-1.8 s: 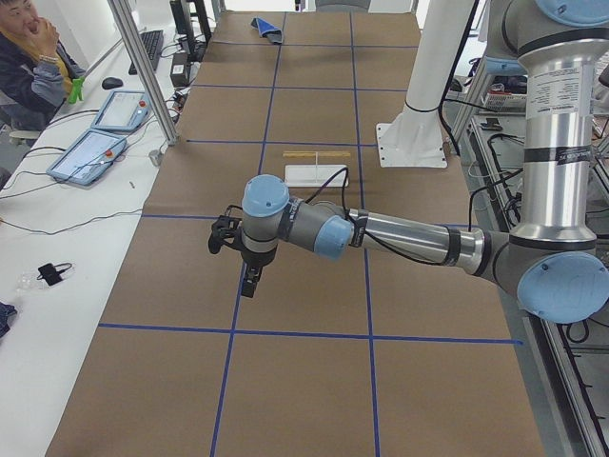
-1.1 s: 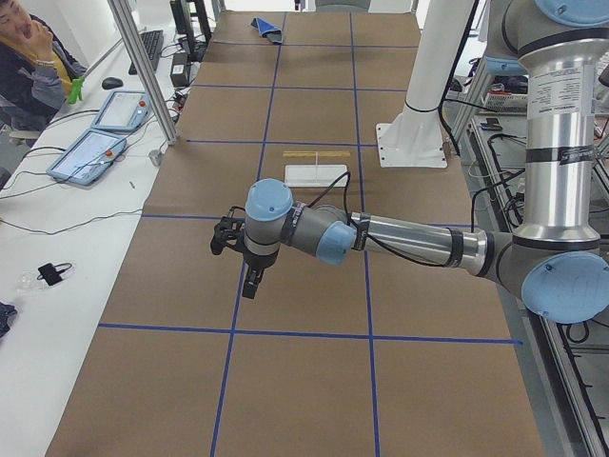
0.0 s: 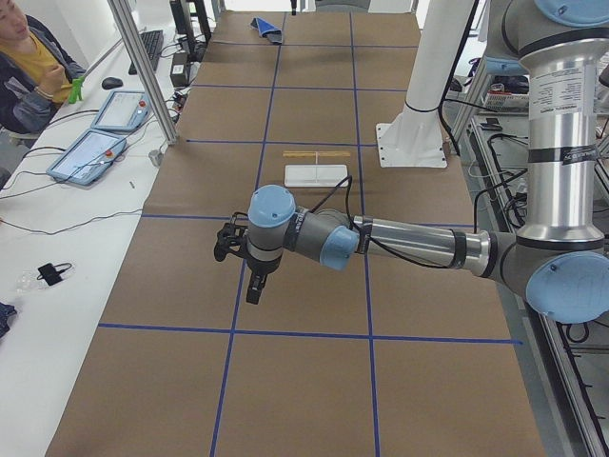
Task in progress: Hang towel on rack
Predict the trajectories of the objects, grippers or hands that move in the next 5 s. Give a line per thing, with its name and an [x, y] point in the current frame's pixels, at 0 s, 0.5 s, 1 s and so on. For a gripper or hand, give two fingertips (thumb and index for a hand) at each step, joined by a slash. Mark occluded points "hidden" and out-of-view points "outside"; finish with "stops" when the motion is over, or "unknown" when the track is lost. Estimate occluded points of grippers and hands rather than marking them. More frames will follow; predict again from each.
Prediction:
human hand on the left: [57, 70]/[65, 68] [56, 47]/[64, 46] [56, 25]/[63, 24] [58, 30]/[65, 31] [63, 59]/[70, 62] outside outside outside outside outside outside
robot's left gripper: [254, 299]/[264, 268] [255, 298]/[265, 268] [255, 297]/[265, 267] [254, 297]/[264, 267] [254, 298]/[264, 267] [253, 295]/[263, 264] [243, 243]/[246, 214] [247, 173]/[239, 148] [269, 122]/[254, 102] [282, 102]/[264, 84] [285, 92]/[268, 75]
robot's right gripper: [293, 15]/[292, 6] [276, 25]/[276, 16] [274, 32]/[274, 23] [277, 34]/[276, 26] [278, 31]/[278, 28] [269, 26]/[269, 25] [258, 14]/[258, 13] [258, 23]/[258, 23] [260, 42]/[261, 42] [266, 57]/[266, 57] [271, 67]/[271, 67]

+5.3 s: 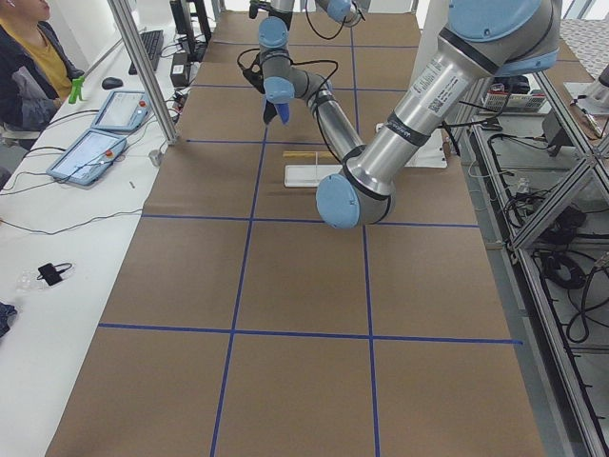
blue and grey towel: [276, 96] [279, 96] [282, 95] [282, 96] [282, 100] [282, 106] [291, 117] [306, 134] [311, 144] [310, 150] [309, 155]
human hand on the left: outside outside [66, 76]/[73, 81] [64, 87]/[71, 91] [64, 87]/[70, 91] [64, 84]/[70, 88] [66, 84]/[72, 88] [71, 87]/[78, 90] [73, 81]/[80, 84] [73, 69]/[81, 72] [74, 58]/[82, 61]
human hand on the right: outside outside outside [63, 77]/[57, 81] [72, 62]/[71, 66] [84, 42]/[89, 44] [93, 29]/[102, 30] [100, 23]/[110, 21] [94, 24]/[103, 23] [80, 28]/[87, 31] [65, 33]/[71, 39]
robot's left gripper: [284, 91]/[267, 73] [278, 89]/[260, 72] [278, 88]/[258, 72] [283, 88]/[266, 75] [276, 83]/[275, 82] [277, 80]/[276, 80] [282, 90]/[282, 89] [301, 113]/[301, 113] [309, 131]/[309, 130] [302, 144]/[302, 144] [301, 151]/[301, 151]
robot's right gripper: [273, 68]/[273, 67] [277, 67]/[277, 67] [281, 68]/[281, 67] [281, 67]/[281, 67] [281, 67]/[281, 67] [285, 65]/[285, 62] [298, 49]/[298, 42] [299, 45]/[300, 36] [295, 37]/[297, 29] [293, 34]/[295, 25] [290, 31]/[292, 21]

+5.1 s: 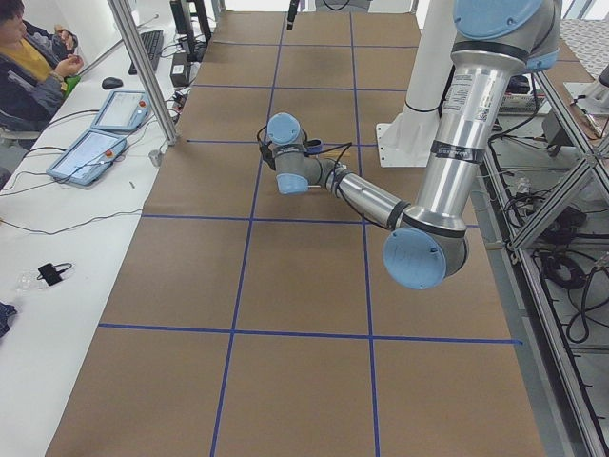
human hand on the right: [64, 33]/[69, 40] [70, 35]/[76, 38] [76, 36]/[83, 37] [81, 38]/[88, 36] [83, 40]/[91, 39] [83, 41]/[91, 41] [82, 43]/[90, 43] [77, 45]/[86, 48] [73, 48]/[81, 54] [68, 50]/[77, 56] [63, 52]/[73, 57]
robot's left gripper: [301, 152]/[301, 151] [301, 159]/[301, 158] [304, 180]/[295, 166] [290, 189]/[276, 167] [249, 197]/[238, 169] [216, 239]/[218, 207] [201, 294]/[215, 264] [207, 317]/[223, 287] [228, 298]/[241, 267] [238, 299]/[249, 267] [234, 292]/[247, 261]
robot's right gripper: [290, 30]/[292, 20] [288, 28]/[291, 18] [287, 25]/[290, 15] [285, 20]/[288, 11] [280, 11]/[282, 2] [278, 4]/outside outside [283, 0]/outside [290, 4]/outside stops

